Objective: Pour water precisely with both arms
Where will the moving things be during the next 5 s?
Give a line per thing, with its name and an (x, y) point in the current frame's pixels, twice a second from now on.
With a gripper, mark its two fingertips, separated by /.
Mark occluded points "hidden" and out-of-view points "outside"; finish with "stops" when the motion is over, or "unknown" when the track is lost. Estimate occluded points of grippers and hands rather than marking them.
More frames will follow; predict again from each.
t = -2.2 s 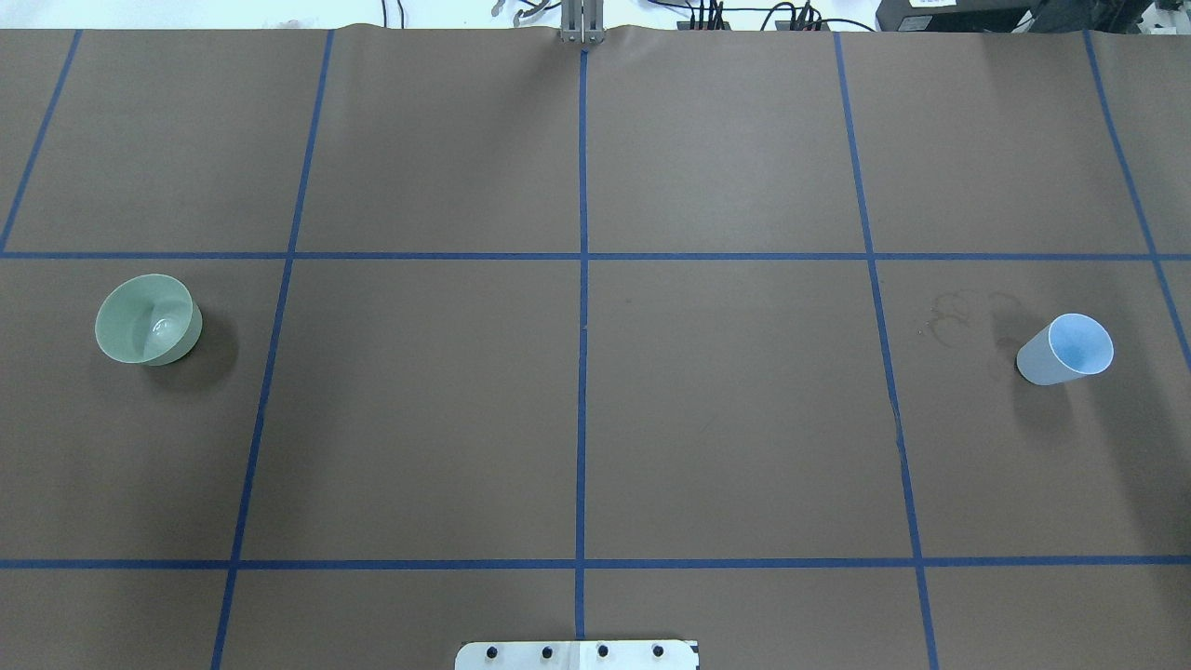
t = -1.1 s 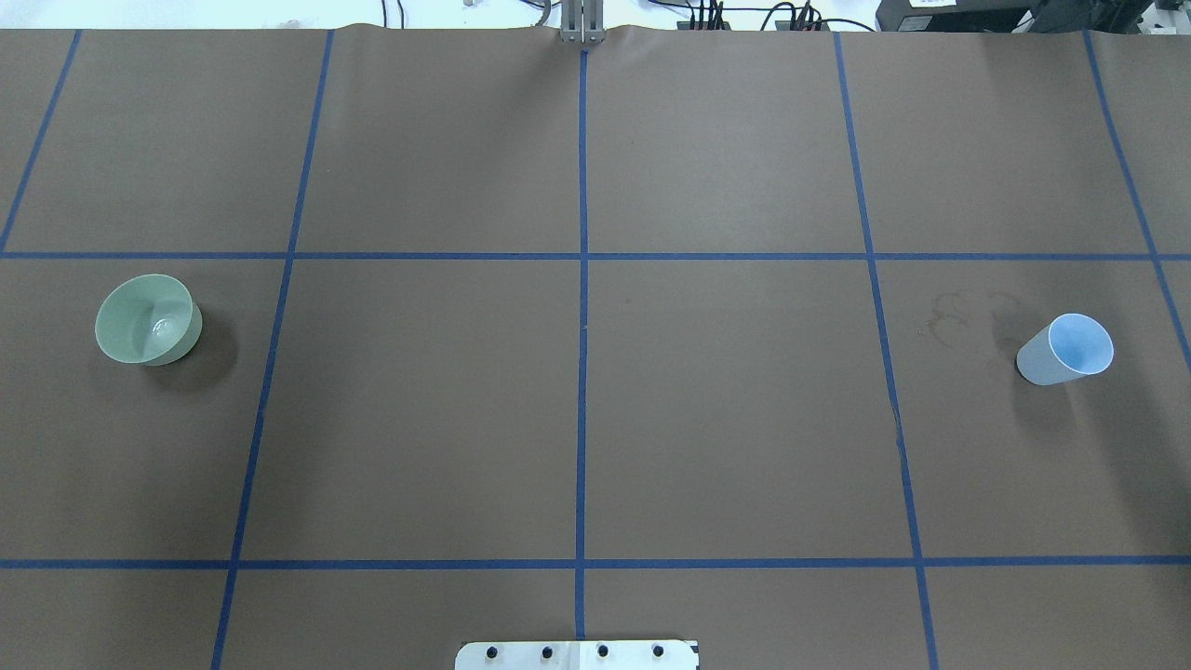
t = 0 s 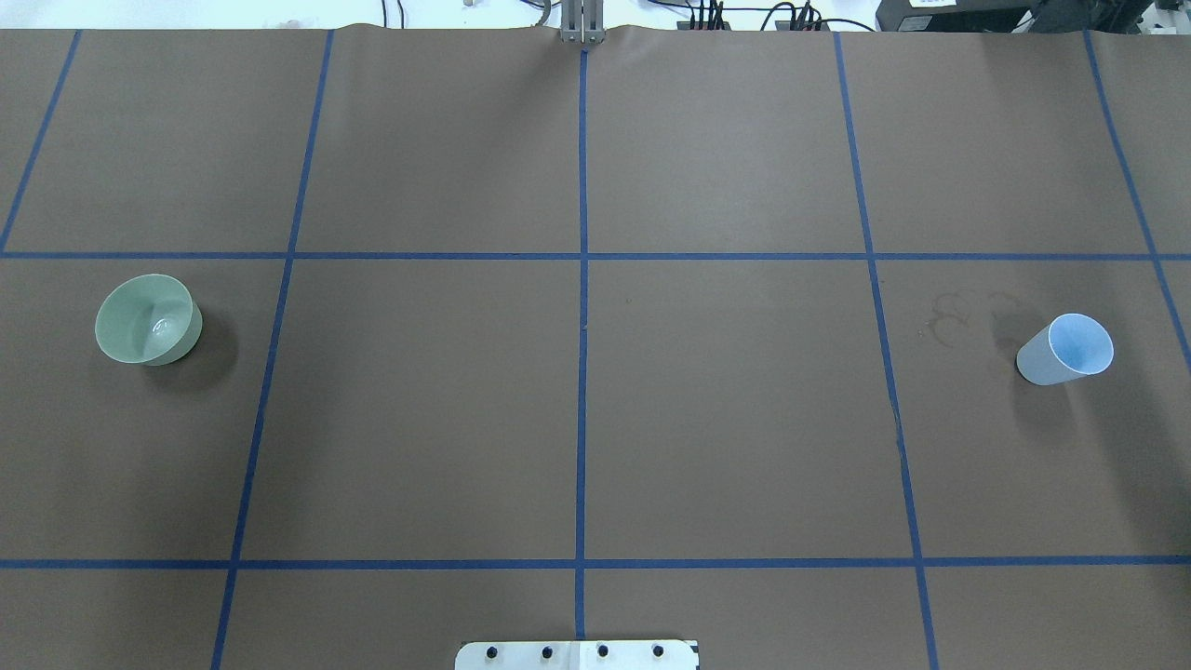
pale green bowl: (149, 320) (149, 320) (149, 320) (149, 320) (149, 320) (149, 320) (149, 320) (191, 312) (289, 314) (412, 325) (535, 336)
robot's left gripper: outside outside outside outside outside/(59, 313) (49, 311)/(117, 307) (86, 329)/(140, 329) (141, 334)/(143, 334) (318, 298)/(319, 297) (494, 350)/(496, 350) (542, 355)/(544, 355)

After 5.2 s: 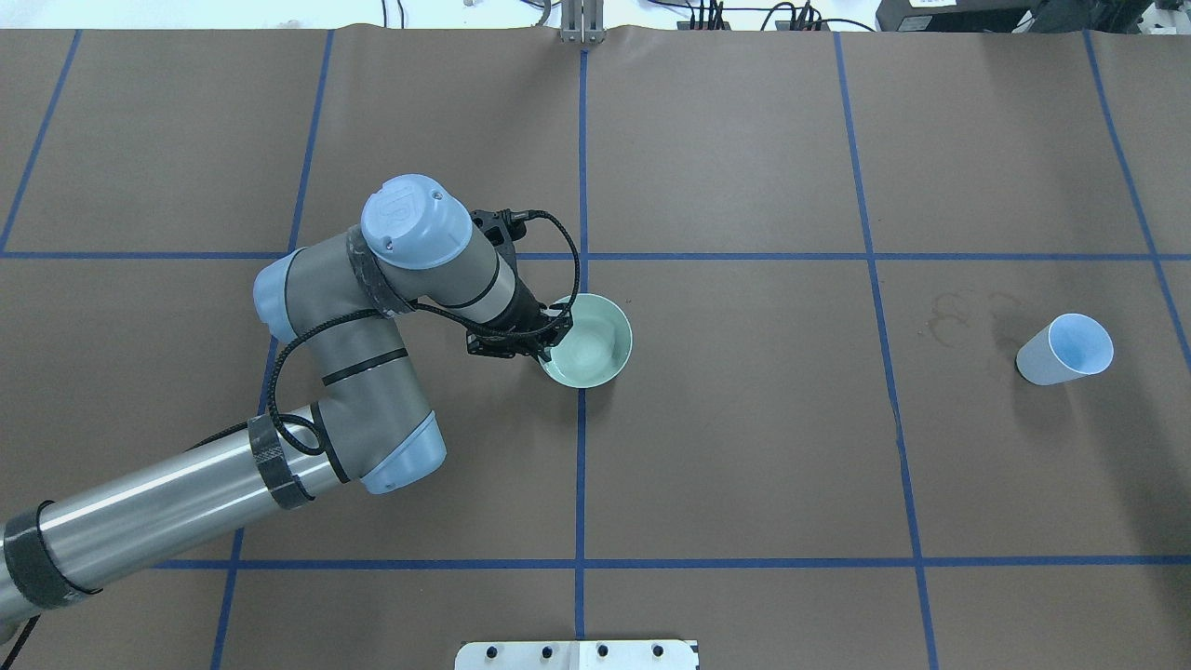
robot's left gripper: (543, 355)/(545, 355) (541, 356)/(543, 355) (537, 357)/(542, 356) (518, 347)/(573, 333) (482, 330)/(548, 311) (443, 317)/(508, 296) (435, 318)/(501, 296) (433, 318)/(501, 296) stops
robot's right gripper: outside outside outside outside (1174, 303)/outside (1129, 354)/(1179, 320) (1150, 379)/outside (1130, 393)/(1171, 349) (1107, 404)/(1146, 360) (1084, 396)/(1123, 353) (1065, 387)/(1105, 346)

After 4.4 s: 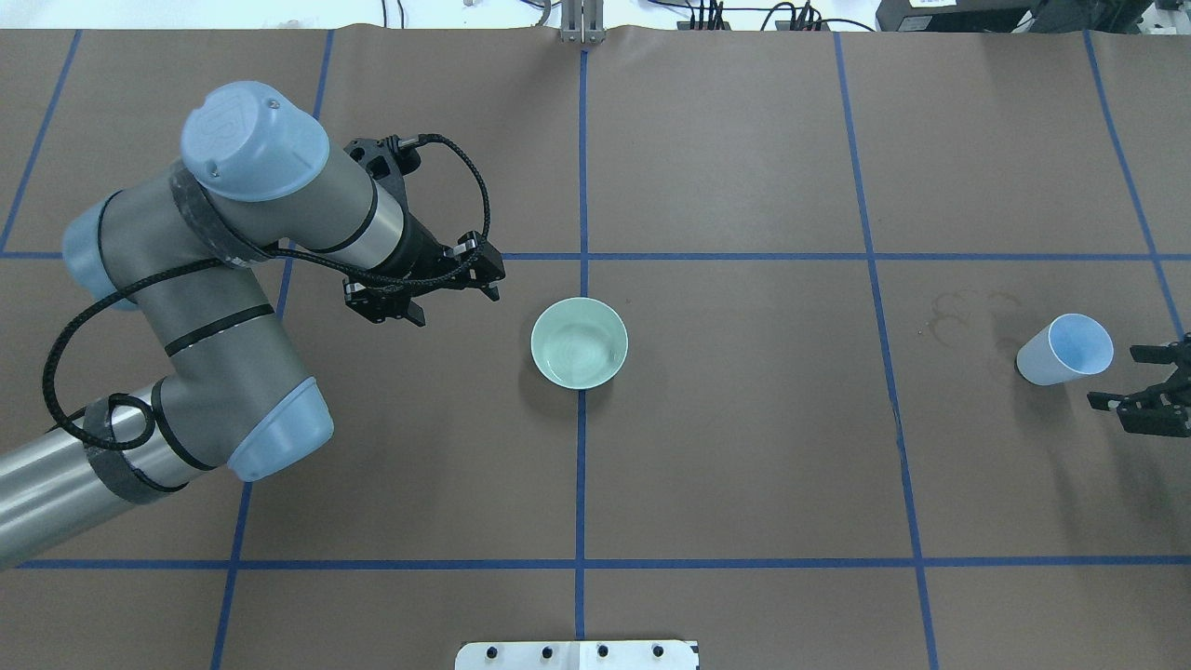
light blue cup: (1065, 350) (1065, 350) (1065, 350) (1065, 350) (1065, 350) (1064, 350) (1061, 349) (1057, 348) (1040, 345) (916, 333) (792, 321)
robot's left gripper: (425, 317)/(492, 294) (424, 316)/(492, 294) (424, 316)/(492, 293) (424, 316)/(491, 294) (423, 315)/(491, 292) (423, 313)/(491, 291) (421, 315)/(489, 292) (420, 315)/(487, 292) (418, 310)/(486, 287) (379, 289)/(446, 268) (269, 264)/(337, 253)
robot's right gripper: (1089, 399)/(1129, 356) (1068, 388)/(1108, 347) (1058, 383)/(1099, 343) (1049, 379)/(1090, 342) (1048, 377)/(1089, 340) (1044, 374)/(1084, 340) (1041, 373)/(1080, 339) (1036, 369)/(1070, 339) (1014, 359)/(1045, 331) (923, 304)/(961, 277) (771, 305)/(811, 278)

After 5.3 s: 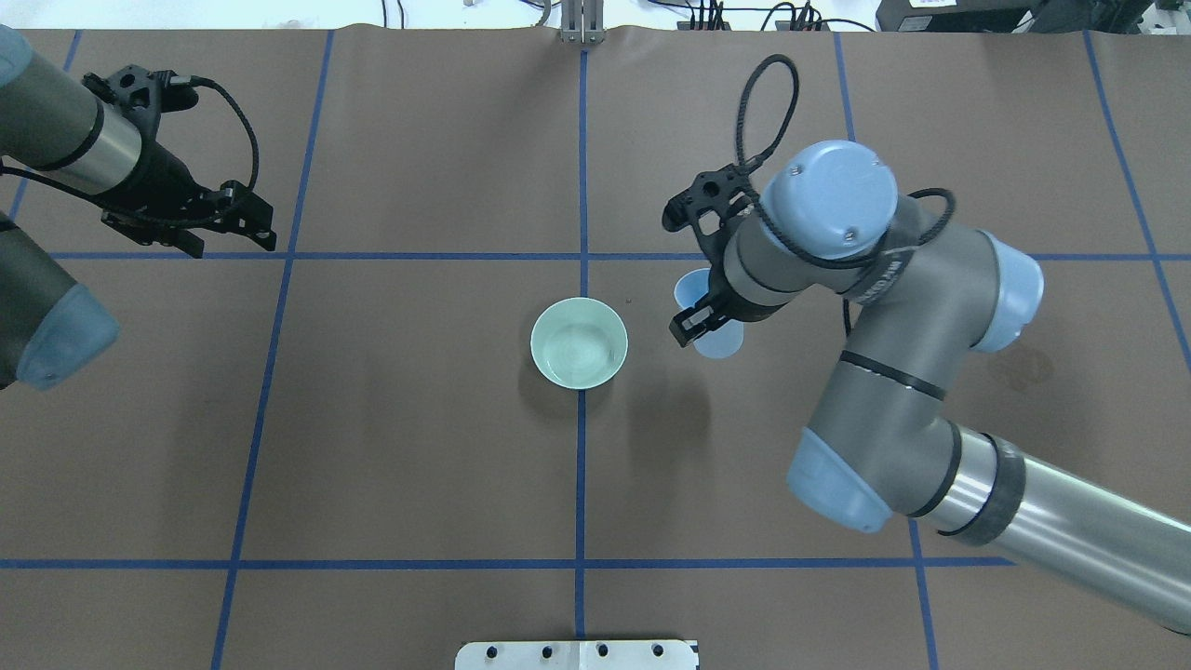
light blue cup: (709, 313) (666, 324) (627, 335) hidden (644, 312) (636, 297) (629, 292) (622, 286) (616, 281) hidden (841, 259)
robot's left gripper: (205, 250)/(272, 245) (174, 253)/(241, 249) (170, 255)/(237, 250) (168, 255)/(235, 251) (140, 257)/(208, 255) (134, 259)/(201, 257) stops
robot's right gripper: (691, 333)/(736, 304) (634, 349)/(676, 314) (610, 355)/(644, 312) (632, 338)/(651, 284) (634, 342)/(639, 286) (635, 328)/(627, 272) (641, 314)/(624, 260) (638, 308)/(616, 256) (618, 315)/(605, 258) (673, 307)/(696, 253) (826, 285)/(865, 238)

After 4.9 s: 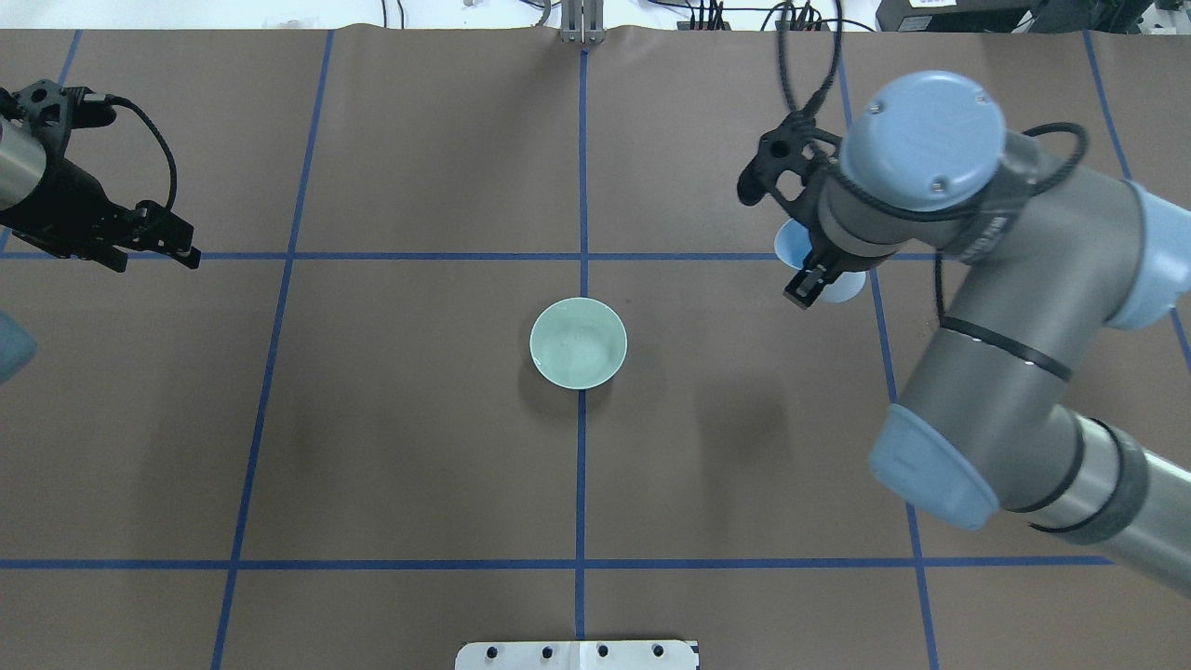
light blue cup: (821, 259) (962, 262) (1058, 286) (1065, 291) (1071, 295) (1075, 299) (1071, 311) (1066, 322) (1065, 329) stops
robot's right gripper: (809, 287)/(847, 240) (939, 289)/(981, 248) (1030, 306)/(1075, 280) (1047, 310)/(1092, 294) (1059, 301)/(1107, 295) (1048, 307)/(1096, 304) (1044, 323)/(1092, 318) (1037, 333)/(1084, 327) (1036, 339)/(1083, 334) (1031, 341)/(1090, 334) (1033, 341)/(1097, 333)

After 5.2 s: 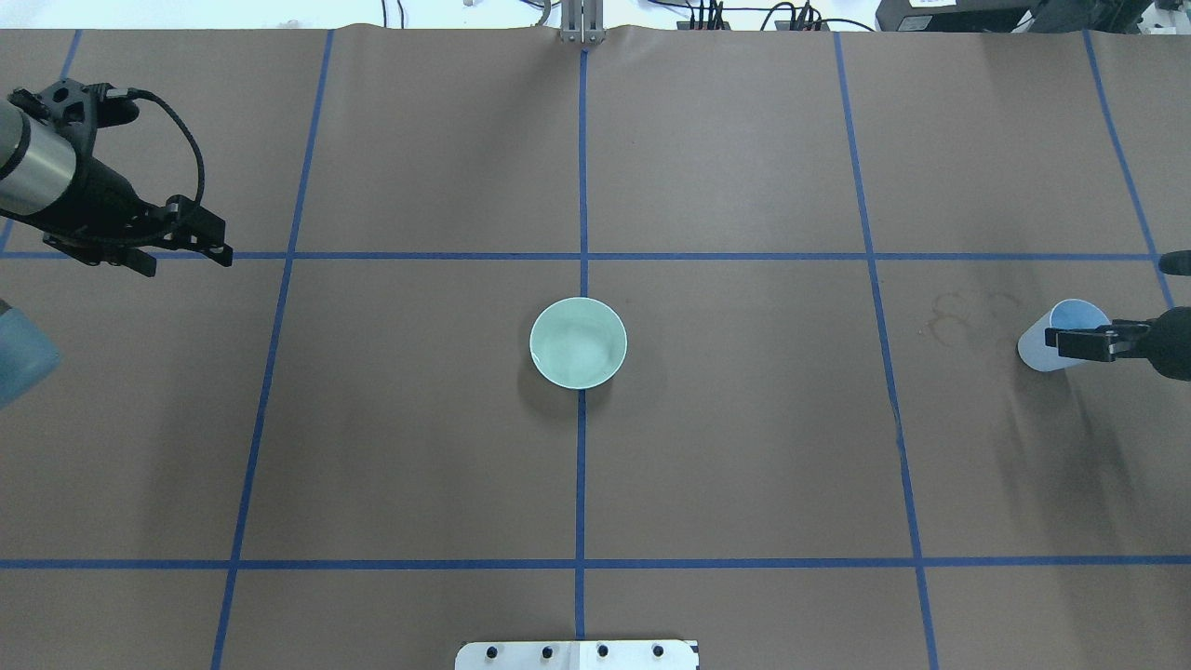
pale green bowl: (579, 342) (579, 342) (579, 342) (579, 342) (579, 342) (480, 322) (293, 312) (109, 323) (86, 337) stops
robot's left gripper: (159, 270)/(230, 261) (321, 310)/(390, 298) (471, 341)/(536, 329) (504, 356)/(556, 347) (528, 354)/(545, 351) (477, 320)/(479, 320) (224, 316)/(225, 316) (63, 319)/(65, 319) (44, 333)/(45, 333) (40, 334)/(50, 336) outside/(50, 296)
robot's right gripper: (1047, 337)/(1110, 329) (1108, 307)/(1170, 297) (1157, 247)/outside (1173, 234)/outside stops

